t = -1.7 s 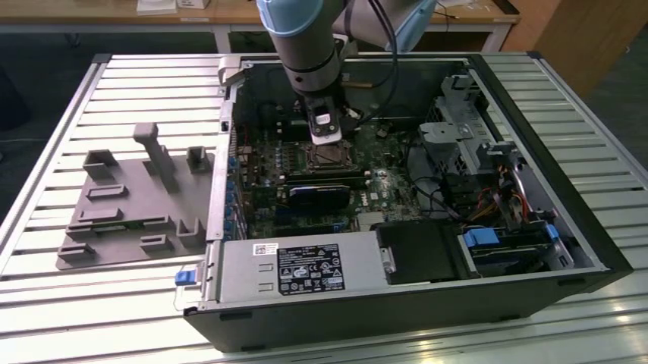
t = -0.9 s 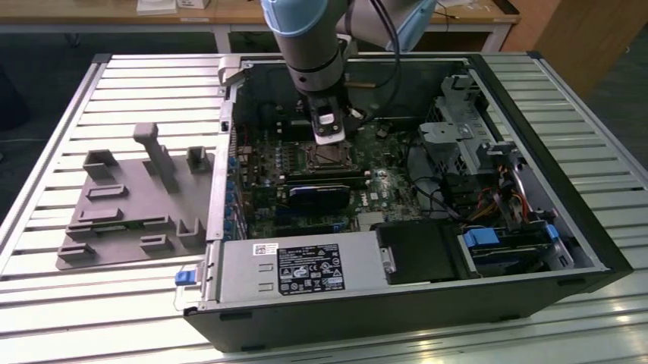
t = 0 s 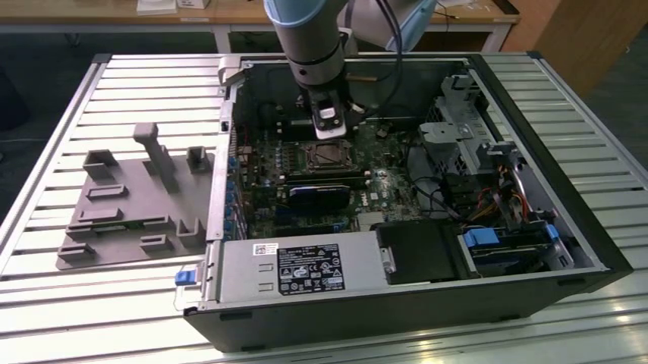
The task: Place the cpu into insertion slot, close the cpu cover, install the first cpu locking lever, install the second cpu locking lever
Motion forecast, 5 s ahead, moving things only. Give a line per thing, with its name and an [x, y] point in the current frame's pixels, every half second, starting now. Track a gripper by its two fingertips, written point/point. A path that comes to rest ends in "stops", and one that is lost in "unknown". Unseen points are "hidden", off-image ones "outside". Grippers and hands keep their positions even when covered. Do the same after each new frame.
gripper: [338, 138]/[338, 138] [338, 133]/[338, 133] [339, 133]/[339, 133] [339, 134]/[339, 134] [337, 139]/[336, 139] [336, 145]/[335, 145] [333, 149]/[333, 149] [332, 153]/[332, 153] stops

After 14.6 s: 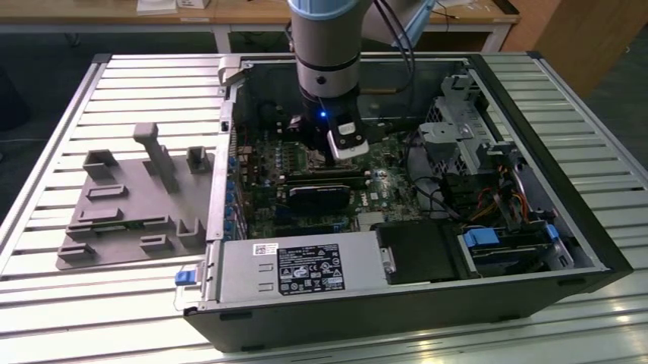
gripper: [331, 166]/[331, 166] [329, 168]/[329, 168] [327, 168]/[327, 168] [324, 168]/[324, 168] [324, 168]/[324, 168] [323, 169]/[323, 169] [322, 171]/[322, 171] stops

